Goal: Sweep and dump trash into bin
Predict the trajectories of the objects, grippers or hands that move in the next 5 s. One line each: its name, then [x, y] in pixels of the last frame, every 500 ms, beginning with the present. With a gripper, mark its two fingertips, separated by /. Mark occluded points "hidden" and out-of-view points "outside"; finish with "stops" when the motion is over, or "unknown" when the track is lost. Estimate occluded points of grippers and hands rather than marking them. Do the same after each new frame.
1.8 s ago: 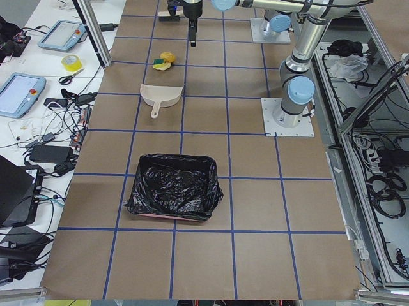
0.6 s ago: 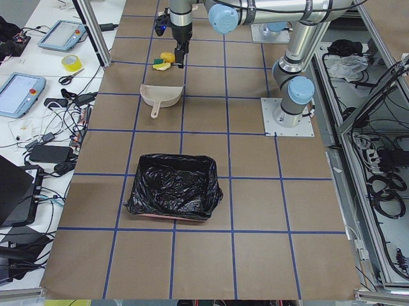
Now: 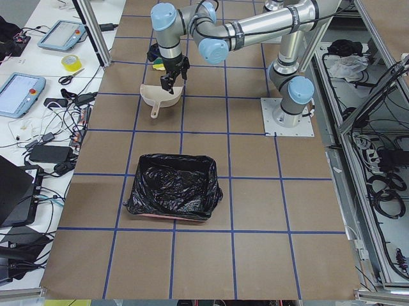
robot's left gripper: [172, 94]/[184, 81] [152, 108]/[170, 100] [142, 110]/[160, 105] [142, 106]/[159, 104] [146, 110]/[163, 107] [151, 112]/[168, 109] [151, 112]/[166, 109] [152, 112]/[165, 110] [152, 112]/[163, 111] stops
robot's right gripper: outside outside [194, 2]/outside [193, 8]/[191, 2] [192, 13]/[191, 6] [192, 15]/[191, 8] [192, 15]/[191, 9] [192, 15]/[191, 10] [191, 14]/[191, 11] [190, 13]/[189, 11] [186, 15]/[186, 13]

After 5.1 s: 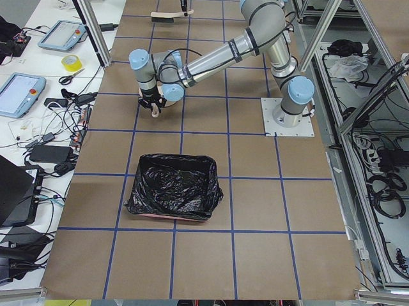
beige hand brush with black bristles: [169, 16] [171, 27] [173, 39] [171, 46] [170, 49] hidden hidden hidden hidden hidden hidden
robot's right gripper: [186, 17]/[186, 15] [187, 29]/[187, 27] [191, 41]/[192, 38] [191, 48]/[191, 45] [187, 51]/[188, 49] [184, 58]/[184, 55] [183, 67]/[183, 64] [183, 76]/[184, 74] [182, 83]/[184, 81] [185, 86]/[186, 83] [192, 81]/[193, 79]

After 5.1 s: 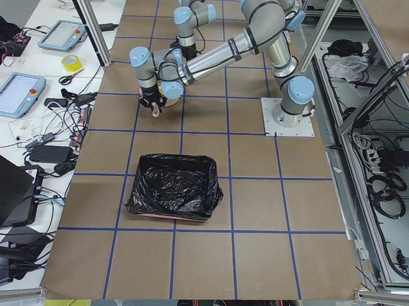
beige dustpan: [160, 98] [159, 96] [158, 95] [156, 98] [155, 104] [165, 131] [176, 161] [184, 182] [183, 186] [183, 190] [182, 193]
beige hand brush with black bristles: hidden hidden [172, 24] [173, 14] [175, 6] [176, 6] [175, 8] [175, 10] stops
orange-yellow toy potato: hidden hidden [163, 90] [162, 96] [162, 104] [174, 132] [181, 161] [186, 179] [187, 177] stops
robot's left gripper: [154, 112]/[160, 112] [154, 111]/[160, 111] [153, 111]/[160, 110] [153, 114]/[160, 113] [152, 126]/[159, 125] [162, 157]/[171, 156] [171, 192]/[181, 192] [167, 216]/[177, 217] [156, 209]/[166, 211] stops
robot's right gripper: [193, 79]/[194, 76] [190, 50]/[191, 47] [191, 26]/[192, 24] [191, 13]/[192, 10] [193, 6]/[193, 4] [194, 6]/[194, 4] [191, 9]/[191, 7] [192, 12]/[192, 10] stops

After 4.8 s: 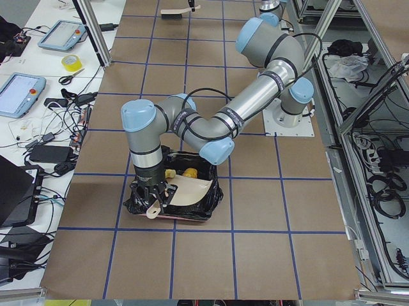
beige dustpan: [183, 193] [181, 194] [181, 193] [182, 191] [180, 189] [178, 187] [173, 171] [167, 152] [162, 132] [157, 112] [154, 92]
pale curved bread piece: [167, 174] [164, 177] [159, 178] [156, 179] stops
robot's left gripper: [154, 210]/[163, 211] [152, 206]/[161, 208] [154, 199]/[163, 201] [155, 195]/[165, 197] [148, 187]/[158, 190] [150, 182]/[159, 185] [147, 179]/[156, 182] [143, 168]/[152, 172] [141, 147]/[150, 149] [141, 123]/[149, 123] [147, 109]/[153, 108]
robot's right gripper: [193, 13]/[193, 11] [193, 14]/[193, 12] [192, 15]/[193, 13] [191, 13]/[192, 5] outside outside outside outside outside stops

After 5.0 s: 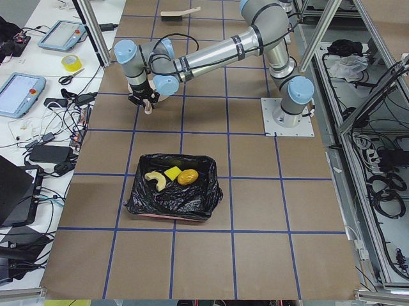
robot's left gripper: [147, 109]/[153, 108] [147, 109]/[153, 108] [146, 109]/[152, 108] [147, 109]/[153, 108] [147, 108]/[154, 107] [146, 96]/[156, 93] [152, 71]/[162, 67] [170, 56]/[177, 48] [191, 50]/[196, 41] [196, 56]/[199, 45] [198, 55]/[198, 42]

